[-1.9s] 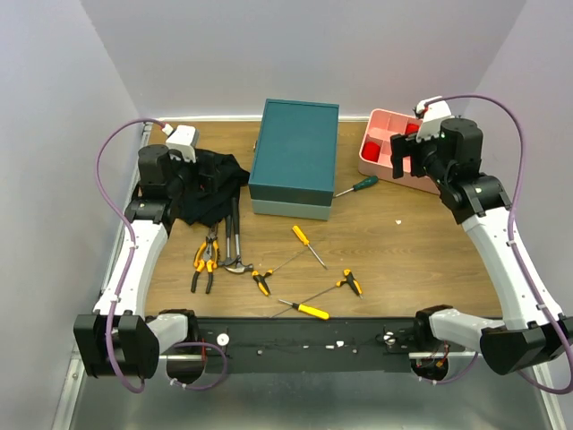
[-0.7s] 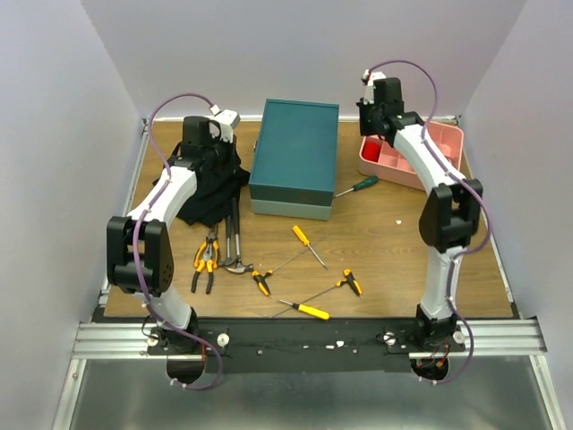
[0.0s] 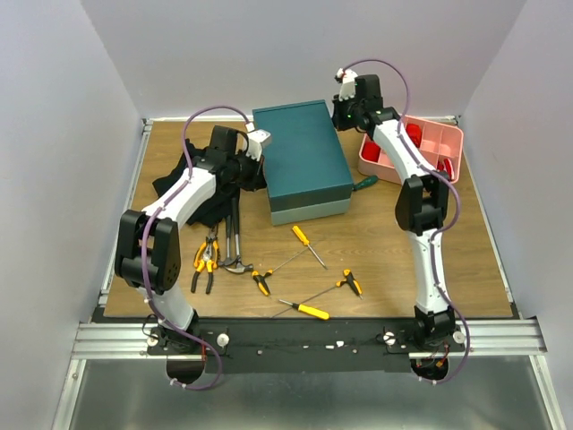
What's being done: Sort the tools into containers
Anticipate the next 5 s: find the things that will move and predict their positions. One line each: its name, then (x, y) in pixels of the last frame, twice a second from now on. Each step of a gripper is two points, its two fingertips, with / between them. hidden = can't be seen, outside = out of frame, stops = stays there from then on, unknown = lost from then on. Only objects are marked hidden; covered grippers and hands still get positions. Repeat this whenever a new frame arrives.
teal drawer cabinet: (303, 161) (291, 165) (292, 161) stops
clear plastic drawer: hidden (286, 167) (288, 163) (286, 159) (286, 159) (286, 159) (286, 159) (286, 159) (282, 162) (254, 176) (254, 176)
robot's left gripper: (267, 186)/(267, 186) (259, 195)/(259, 195) (259, 170)/(259, 170) (238, 166)/(263, 171) (226, 179)/(241, 171) (242, 174)/(251, 165) (243, 170)/(251, 161) (245, 173)/(254, 164) (234, 177)/(246, 168) (205, 196)/(219, 185) (202, 168)/(223, 160)
robot's right gripper: (329, 123)/(329, 123) (300, 121)/(300, 121) (287, 108)/(289, 107) (305, 99)/(326, 84) (304, 148)/(322, 135) (304, 155)/(321, 141) (303, 158)/(320, 144) (303, 159)/(320, 146) (306, 161)/(323, 146) (307, 161)/(324, 146) (368, 168)/(383, 153)

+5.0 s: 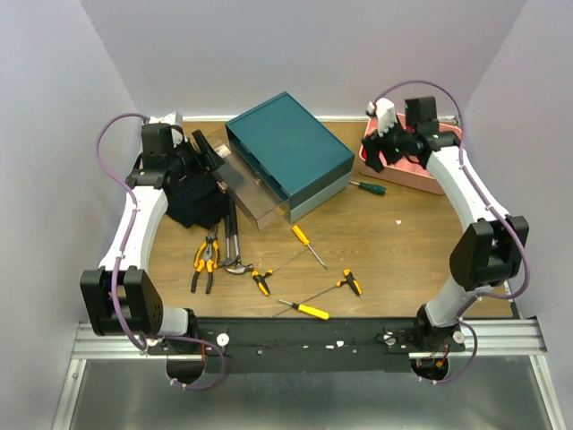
green-handled screwdriver: (366, 186) (366, 186) (368, 187) (369, 188) (360, 125) (256, 144) (246, 193) (242, 199) stops
black and orange T-handle hex key: (278, 269) (278, 269) (278, 269) (278, 269) (278, 269) (278, 269) (278, 269) (278, 269) (278, 269) (278, 266) (282, 243)
robot's left gripper: (202, 170)/(223, 161) (198, 157)/(222, 156) (190, 160)/(216, 161) (188, 160)/(214, 161) (181, 174)/(206, 166) (163, 197)/(191, 192) (160, 194)/(188, 189) (163, 182)/(191, 177) (162, 183)/(189, 179) (155, 184)/(181, 176) (150, 181)/(176, 173)
robot's right gripper: (365, 164)/(381, 149) (371, 194)/(380, 180) (372, 192)/(379, 178) (381, 199)/(381, 198) (378, 130)/(380, 129) (267, 166)/(269, 164) (252, 186)/(264, 175) (325, 254)/(323, 233) (307, 257)/(301, 243) (298, 259)/(293, 247) (315, 260)/(315, 260)

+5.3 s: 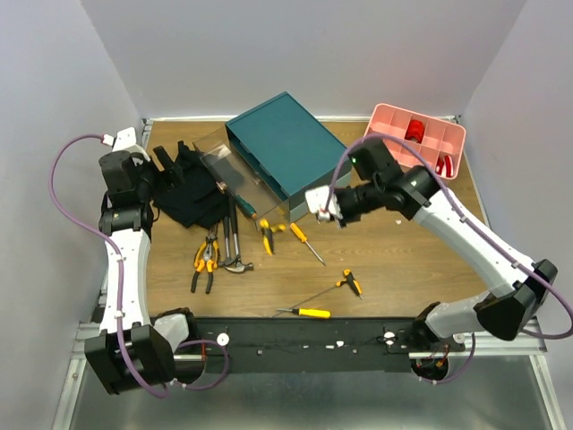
black and orange T-handle hex key: (284, 229) (247, 188) (230, 172) stops
orange-handled screwdriver: (306, 242) (306, 242) (306, 242) (306, 242) (306, 242) (306, 242) (310, 245) (316, 254) (310, 233) (281, 205) (250, 191)
robot's left gripper: (154, 176)/(179, 168) (150, 175)/(175, 166) (143, 186)/(166, 174) (144, 184)/(166, 172) (145, 182)/(166, 170) (141, 188)/(163, 176) (138, 191)/(160, 178) stops
robot's right gripper: (319, 219)/(319, 219) (261, 174)/(261, 174) (245, 180)/(245, 180) (246, 171)/(260, 161) (307, 236)/(318, 222) (299, 235)/(309, 225) (292, 232)/(294, 231) (304, 252)/(308, 245) (304, 232)/(304, 232) (254, 174)/(254, 174) (252, 185)/(261, 167)

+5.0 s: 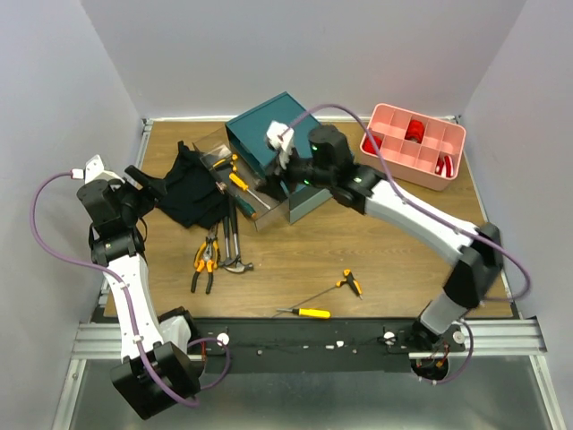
black and orange T-handle hex key: (333, 289) (333, 289) (331, 288) (324, 269) (270, 199) (247, 176) (249, 181) (251, 186) stops
yellow screwdriver with black collar: (306, 313) (306, 313) (306, 313) (306, 313) (306, 313) (306, 313) (306, 313) (306, 313) (306, 313) (306, 313) (306, 287)
robot's right gripper: (257, 189)/(265, 170) (331, 269)/(323, 253) (349, 292)/(339, 279) (336, 274)/(336, 274) (271, 191)/(271, 191) (253, 182)/(253, 182) (250, 190)/(261, 179) (278, 218)/(283, 197) (299, 306)/(298, 284) (293, 316)/(292, 295) (283, 293)/(283, 293)

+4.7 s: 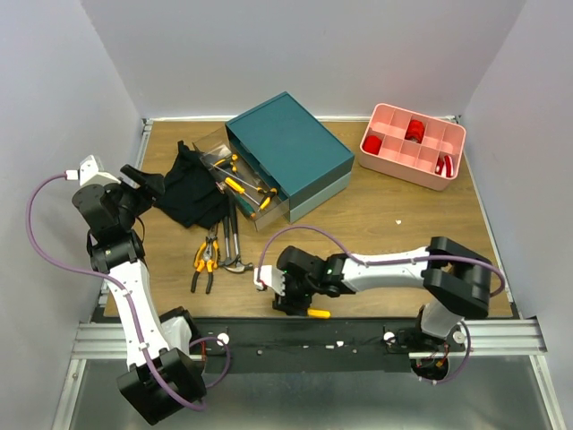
clear plastic drawer: (254, 176) (254, 176) (254, 176) (254, 176) (258, 173) (283, 160) (291, 156) stops
clear plastic drawer: (286, 172) (286, 172) (286, 172) (286, 172) (286, 172) (290, 169) (287, 170) (280, 174) (274, 177) (265, 182) (262, 184)
yellow screwdriver with black collar: (306, 313) (306, 274) (261, 168) (252, 193) (254, 196) hidden hidden hidden hidden hidden hidden
black cloth: (196, 188) (196, 188) (196, 188) (196, 188) (196, 188) (196, 188) (196, 188) (195, 189) (194, 189) (186, 192) (184, 193)
robot's left gripper: (141, 187)/(160, 174) (145, 185)/(163, 172) (175, 189)/(191, 177) (190, 192)/(204, 183) (214, 175)/(214, 175) (255, 165)/(255, 165) (249, 174)/(259, 168) (252, 181)/(262, 174) (239, 189)/(249, 182) (219, 199)/(231, 193) (203, 201)/(221, 202)
robot's right gripper: (287, 312)/(287, 294) (281, 270)/(281, 270) (237, 150)/(237, 150) (238, 153)/(249, 141) (294, 148)/(294, 148) (294, 154)/(294, 154) (297, 152)/(297, 152) (297, 152)/(297, 152) (301, 149)/(301, 149) (303, 147)/(303, 147) (305, 146)/(306, 146)

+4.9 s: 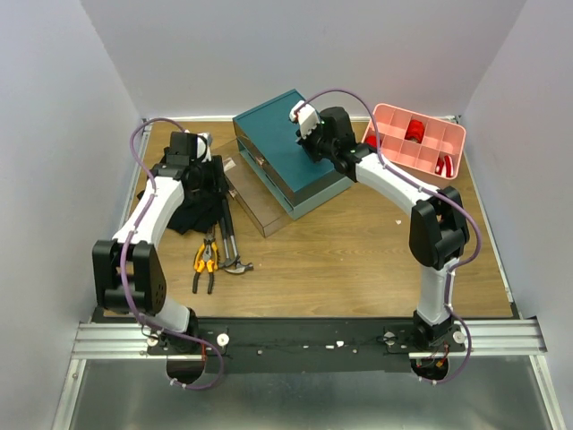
yellow and black needle-nose pliers: (208, 247) (208, 247) (208, 247) (204, 246) (211, 212) (231, 180) (248, 183) (262, 186) stops
orange and black combination pliers: (204, 270) (204, 270) (204, 270) (204, 270) (204, 270) (204, 270) (204, 270) (204, 270) (204, 270) (204, 270) (210, 239)
robot's left gripper: (209, 194)/(227, 192) (188, 238)/(198, 242) (190, 249)/(199, 254) (196, 253)/(198, 254) (197, 225)/(197, 225) (231, 180)/(231, 180) (233, 178)/(244, 170) (191, 240)/(207, 246) (187, 277)/(197, 282) (196, 271)/(203, 275) (204, 256)/(204, 256)
robot's right gripper: (305, 146)/(305, 146) (303, 149)/(315, 137) stops

